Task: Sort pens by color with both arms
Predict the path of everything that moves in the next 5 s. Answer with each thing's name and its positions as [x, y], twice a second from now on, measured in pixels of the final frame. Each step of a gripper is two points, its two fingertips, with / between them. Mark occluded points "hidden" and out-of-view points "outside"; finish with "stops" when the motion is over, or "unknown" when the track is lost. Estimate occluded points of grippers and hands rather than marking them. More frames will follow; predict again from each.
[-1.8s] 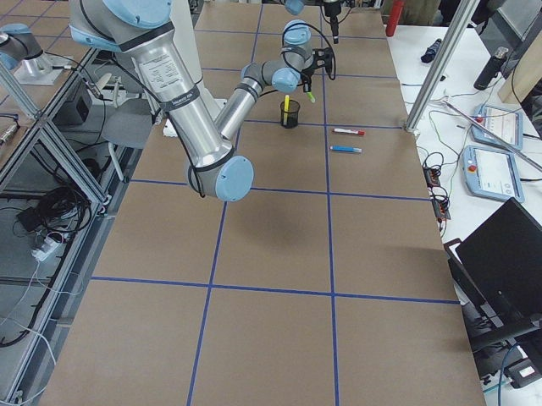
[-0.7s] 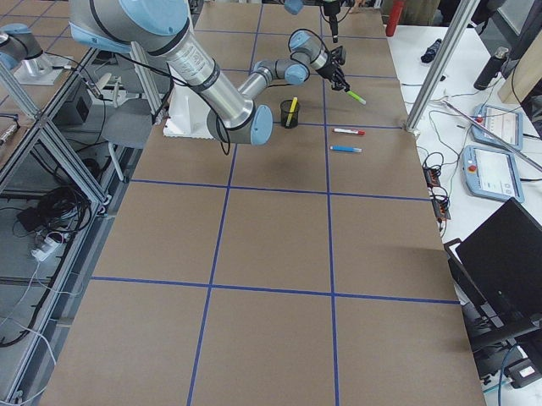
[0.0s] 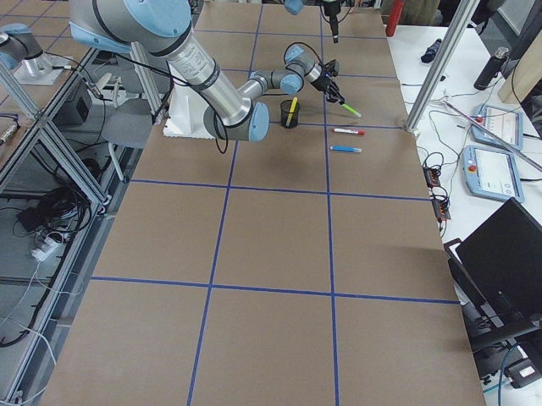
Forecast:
green highlighter pen: [350, 109] [348, 114] [347, 118] stops
robot's left gripper: [335, 35]/[336, 42] [335, 35]/[336, 42] [335, 34]/[336, 42] [335, 36]/[336, 43] [325, 47]/[330, 53] [305, 67]/[311, 74] [289, 74]/[296, 82] [291, 87]/[300, 96] [295, 95]/[304, 103] [295, 98]/[303, 105] [292, 99]/[298, 104]
robot's right gripper: [343, 101]/[343, 103] [345, 102]/[345, 104] [345, 103]/[345, 105] [337, 101]/[337, 109] [332, 97]/[333, 114] [328, 123]/[329, 142] [326, 141]/[327, 161] [324, 149]/[324, 168] stops

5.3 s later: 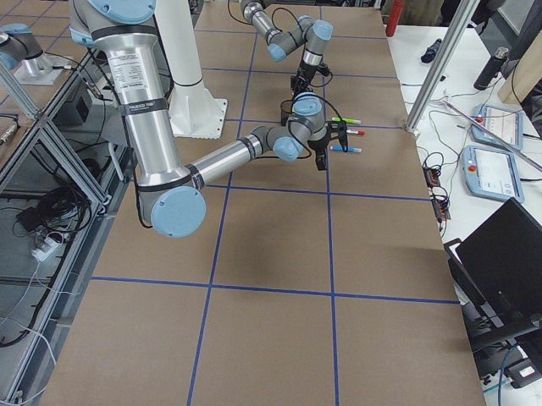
yellow highlighter pen: [291, 111] [291, 111] [291, 111] hidden hidden hidden [349, 86] [353, 91] [357, 96] [355, 100] [352, 104]
robot's left gripper: [293, 101]/[295, 103] [293, 100]/[296, 103] [293, 101]/[296, 103] [297, 93]/[299, 95] [318, 68]/[321, 69] [342, 64]/[344, 65] [343, 76]/[344, 78] [349, 86]/[350, 87] [351, 89]/[352, 90] [348, 90]/[351, 94] [343, 84]/[347, 93]

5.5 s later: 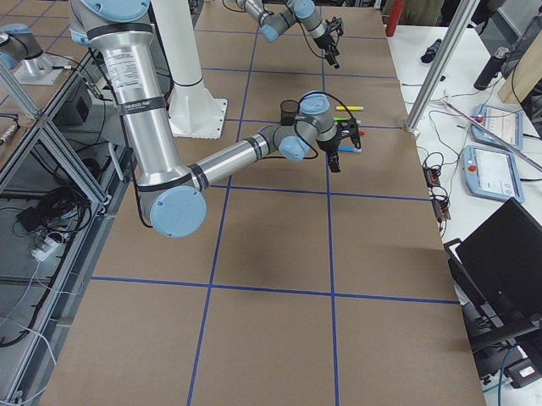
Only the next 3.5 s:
robot's left gripper: [338, 53]/[338, 65] [327, 26]/[324, 37] [314, 12]/[312, 20] [308, 7]/[305, 14] stops
robot's right gripper: [336, 152]/[338, 172] [345, 182]/[348, 205] [342, 217]/[346, 242] [334, 226]/[338, 252] [334, 220]/[337, 247] [332, 224]/[336, 251] [329, 233]/[337, 258] [328, 231]/[336, 257]

